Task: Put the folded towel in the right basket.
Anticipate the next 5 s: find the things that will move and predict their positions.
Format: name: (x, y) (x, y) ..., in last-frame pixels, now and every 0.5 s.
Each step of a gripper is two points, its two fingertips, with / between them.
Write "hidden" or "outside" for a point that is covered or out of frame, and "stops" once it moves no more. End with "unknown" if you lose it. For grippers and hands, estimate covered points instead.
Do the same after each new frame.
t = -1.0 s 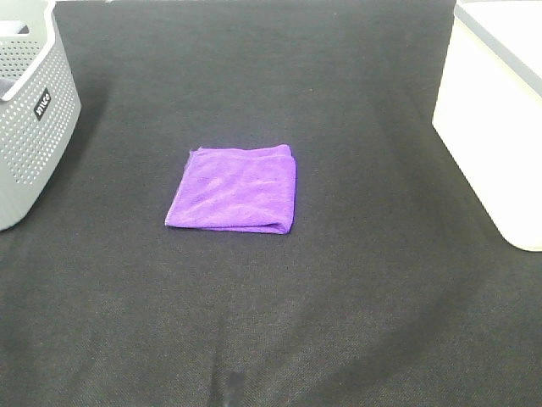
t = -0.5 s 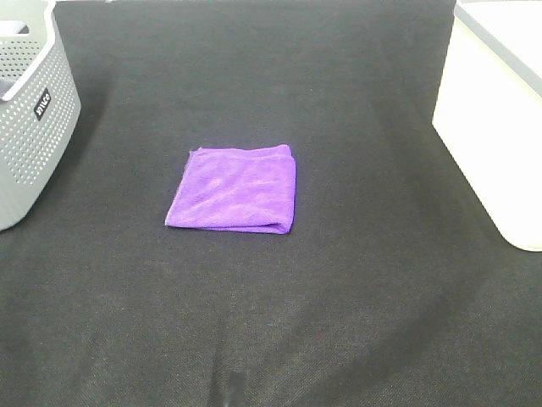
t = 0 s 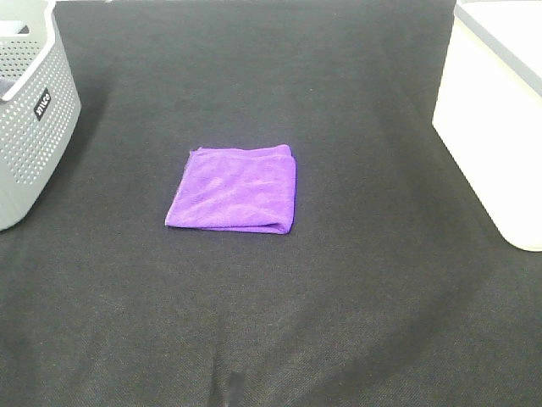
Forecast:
folded purple towel: (235, 190) (235, 190) (235, 190) (235, 190) (235, 190) (235, 190) (235, 190) (235, 190) (235, 190) (235, 190) (245, 167)
black robot gripper: outside outside outside outside outside outside outside (299, 118)/(359, 148) (280, 159)/(331, 185) (247, 163)/(291, 187) (246, 195)/(251, 192)

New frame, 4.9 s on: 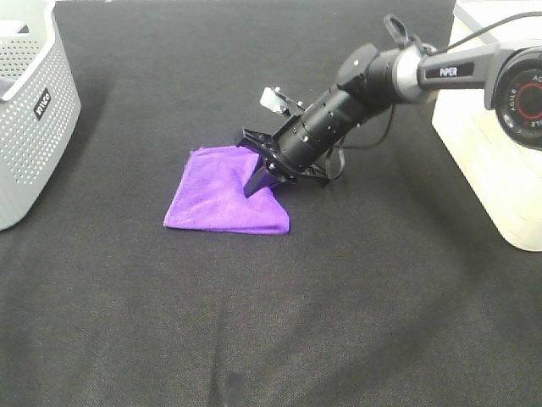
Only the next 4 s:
folded purple towel: (229, 191) (352, 15) (540, 7) hidden hidden hidden hidden hidden hidden

